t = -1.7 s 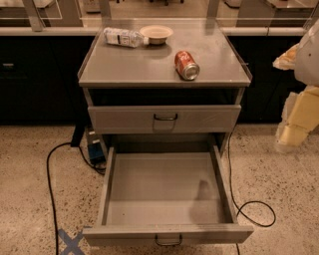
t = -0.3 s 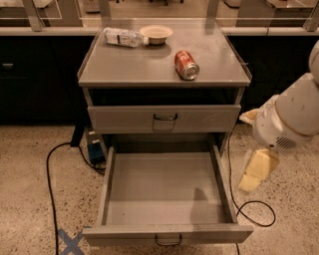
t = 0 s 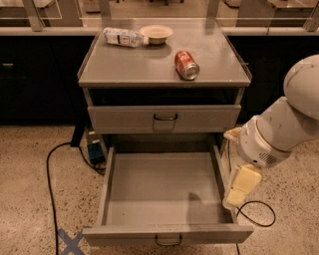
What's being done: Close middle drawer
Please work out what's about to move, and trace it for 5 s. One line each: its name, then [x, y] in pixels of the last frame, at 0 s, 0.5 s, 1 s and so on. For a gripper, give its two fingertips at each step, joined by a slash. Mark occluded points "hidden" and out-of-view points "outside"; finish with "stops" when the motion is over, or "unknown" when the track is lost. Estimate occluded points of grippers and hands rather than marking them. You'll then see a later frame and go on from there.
robot gripper with yellow fingers: [224, 135]/[228, 206] [217, 142]/[223, 212] [205, 159]/[211, 228] [197, 183]/[203, 248] [199, 200]/[205, 253] [200, 214]/[207, 253] [193, 232]/[200, 253] [185, 246]/[193, 253] [182, 245]/[188, 253] [180, 240]/[187, 253] [182, 237]/[188, 253]

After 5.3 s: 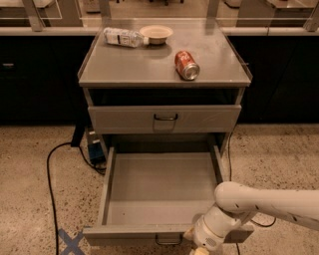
grey drawer with metal handle: [166, 192] [166, 185] [165, 183] [165, 181] [165, 172] [165, 171] [164, 161] [164, 161] [164, 161] [164, 153] [164, 149]
robot gripper with yellow fingers: [184, 235]/[190, 253] [187, 226]/[192, 253] [185, 226]/[189, 253] [181, 222]/[182, 253] [179, 210]/[177, 252] [180, 205]/[180, 243] [186, 189]/[183, 229] [187, 190]/[184, 228] [185, 191]/[183, 224] [191, 178]/[186, 210] [191, 175]/[185, 209]

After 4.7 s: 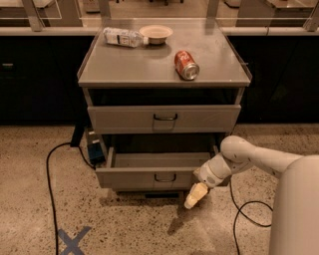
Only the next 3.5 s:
grey drawer with metal handle: [164, 150] [164, 149] [164, 148] [164, 146] [163, 144] [163, 141] [163, 137] [163, 133]
robot gripper with yellow fingers: [194, 173]/[187, 207] [190, 175]/[184, 210] [185, 174]/[180, 207] [178, 172]/[174, 202] [177, 168]/[173, 197] [180, 164]/[173, 193] [181, 157]/[174, 185] [182, 151]/[174, 178]

